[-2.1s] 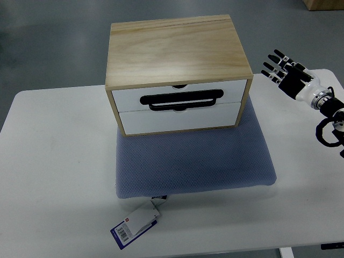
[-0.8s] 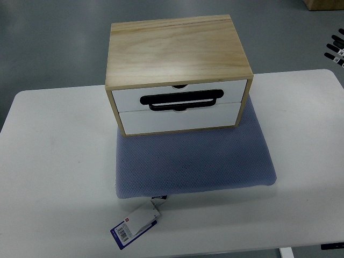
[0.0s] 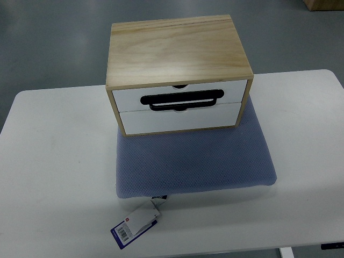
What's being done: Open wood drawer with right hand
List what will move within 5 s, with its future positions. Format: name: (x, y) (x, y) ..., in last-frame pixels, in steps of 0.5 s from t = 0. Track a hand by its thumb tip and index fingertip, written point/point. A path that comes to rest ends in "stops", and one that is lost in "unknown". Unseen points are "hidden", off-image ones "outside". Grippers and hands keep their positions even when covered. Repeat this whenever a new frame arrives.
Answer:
right robot hand: outside (321, 35)/(308, 3) (268, 65)/(246, 21) (222, 97)/(192, 45) (209, 123)/(177, 78) (202, 131)/(169, 88) (199, 134)/(168, 93) (200, 137)/(173, 97) (202, 139)/(175, 101) (201, 139)/(175, 101) (198, 141)/(168, 102)

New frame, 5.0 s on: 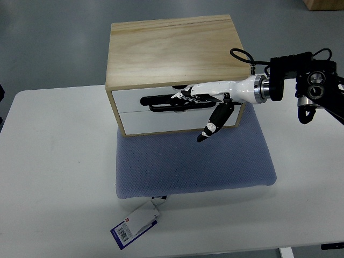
white drawer with black handle: (180, 97) (183, 101) (183, 103) (180, 103) (183, 105) (184, 108) (187, 112) (186, 113) (184, 109) stops
right robot hand: (198, 141)/(168, 102) (206, 144)/(179, 107) (207, 146)/(179, 109) (206, 150)/(176, 111) (214, 156)/(183, 118) (219, 162)/(186, 123) (225, 168)/(191, 129) (226, 169)/(191, 129) (224, 161)/(190, 121) (249, 103)/(222, 78) (273, 46)/(253, 34)

